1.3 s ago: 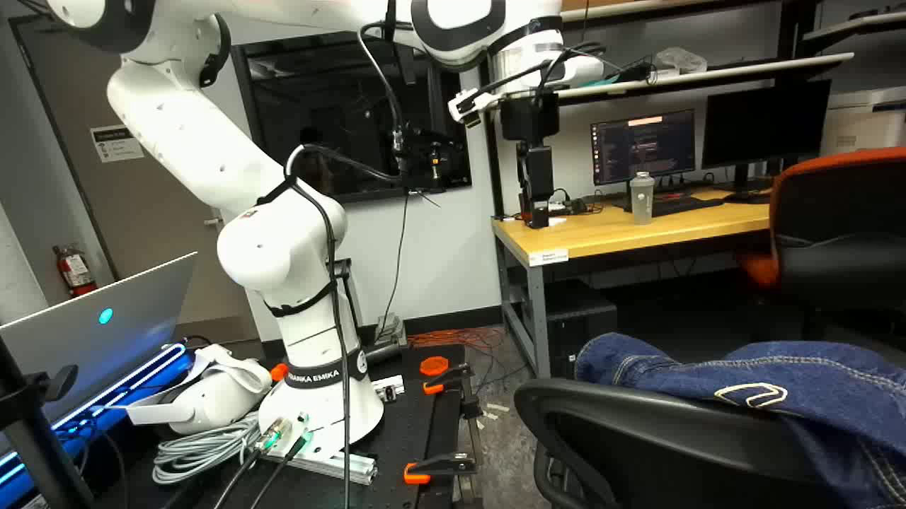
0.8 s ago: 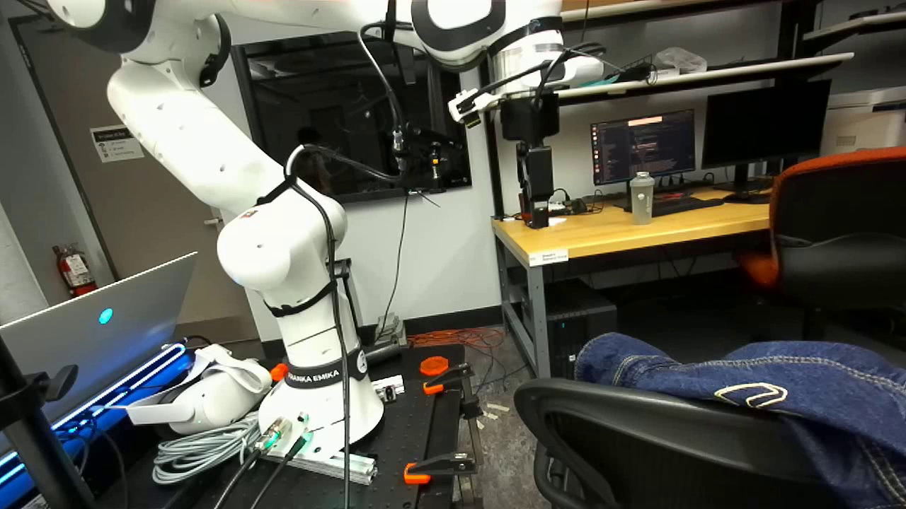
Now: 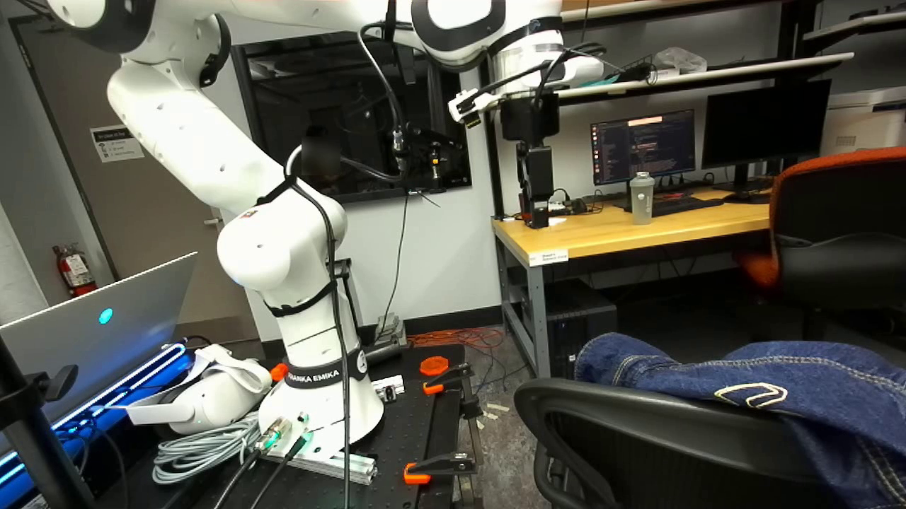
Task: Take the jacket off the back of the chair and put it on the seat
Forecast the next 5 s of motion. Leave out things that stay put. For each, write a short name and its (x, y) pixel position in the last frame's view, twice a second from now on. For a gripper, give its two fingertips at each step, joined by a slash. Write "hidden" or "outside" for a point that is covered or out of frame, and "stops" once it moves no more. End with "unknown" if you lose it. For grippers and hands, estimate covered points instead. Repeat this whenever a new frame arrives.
blue denim jacket: (779, 399) (779, 399) (779, 399) (779, 399) (779, 399) (779, 399) (779, 399) (782, 399) (788, 398) (795, 395) (805, 364)
gripper: (542, 226)/(532, 213) (542, 226)/(532, 213) (546, 229)/(537, 216) (592, 246)/(587, 227) (612, 301)/(619, 272) (606, 349)/(626, 318) (599, 387)/(628, 354) (623, 385)/(647, 350) (642, 385)/(655, 361) (672, 369)/(674, 365) (747, 293)/(748, 289)

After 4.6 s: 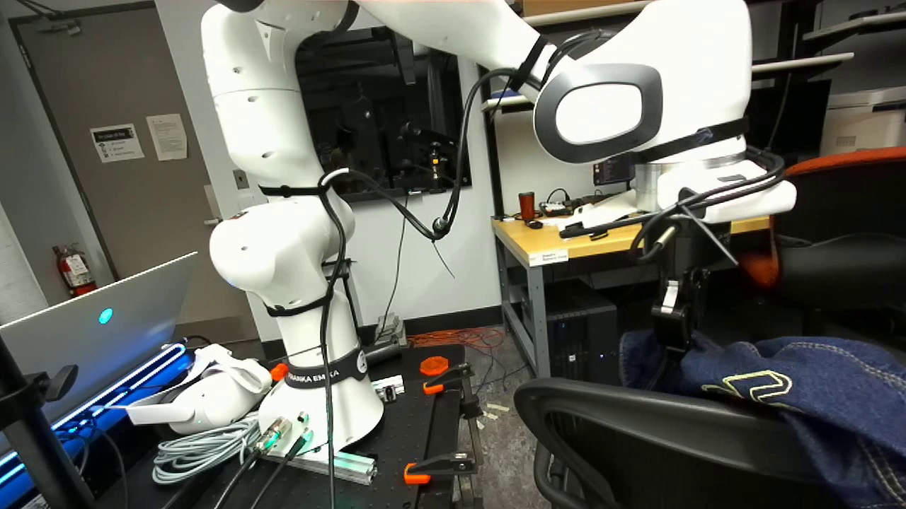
blue denim jacket: (797, 394) (808, 355) (818, 300) (797, 245) (728, 216) (700, 201) (803, 242) (802, 270) (695, 311) hidden hidden
gripper: (680, 364)/(683, 360) (766, 257)/(765, 254) (788, 100)/(784, 100) outside/(755, 0) outside outside (844, 1)/(835, 6) (752, 104)/(745, 105) (679, 185)/(671, 183) (696, 188)/(660, 185) (706, 194)/(657, 194)

